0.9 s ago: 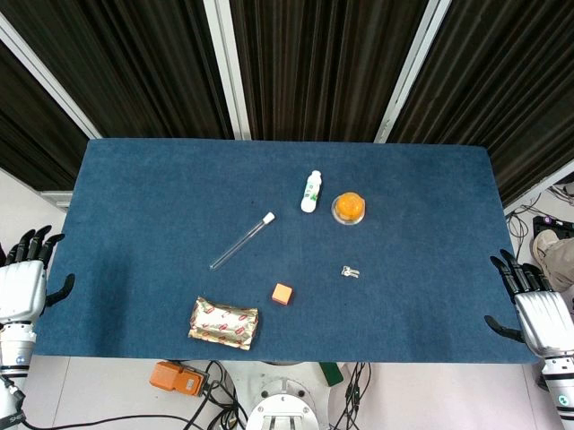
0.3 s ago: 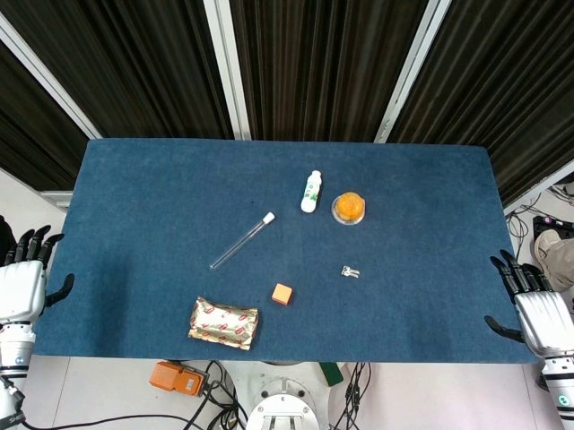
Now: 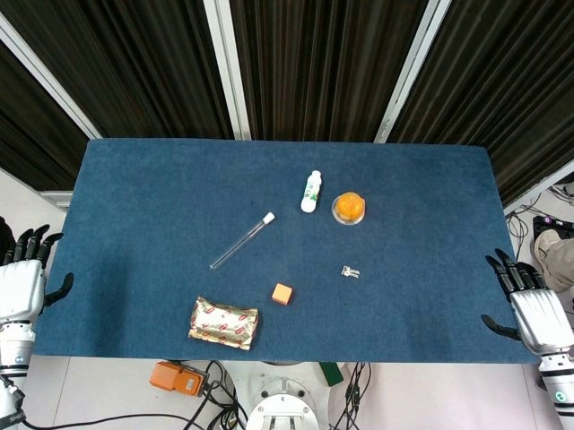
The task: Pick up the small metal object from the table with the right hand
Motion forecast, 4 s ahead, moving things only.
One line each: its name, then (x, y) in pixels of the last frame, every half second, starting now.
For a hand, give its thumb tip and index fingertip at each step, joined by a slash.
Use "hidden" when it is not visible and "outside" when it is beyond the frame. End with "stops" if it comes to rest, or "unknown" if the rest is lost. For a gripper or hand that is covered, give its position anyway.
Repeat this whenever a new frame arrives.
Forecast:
right hand: (483, 316)/(487, 257) (443, 306)/(435, 262) (392, 293)/(381, 262) (368, 281)/(365, 261) (355, 277)/(354, 262) (350, 274)/(351, 264) (345, 273)/(346, 266) stops

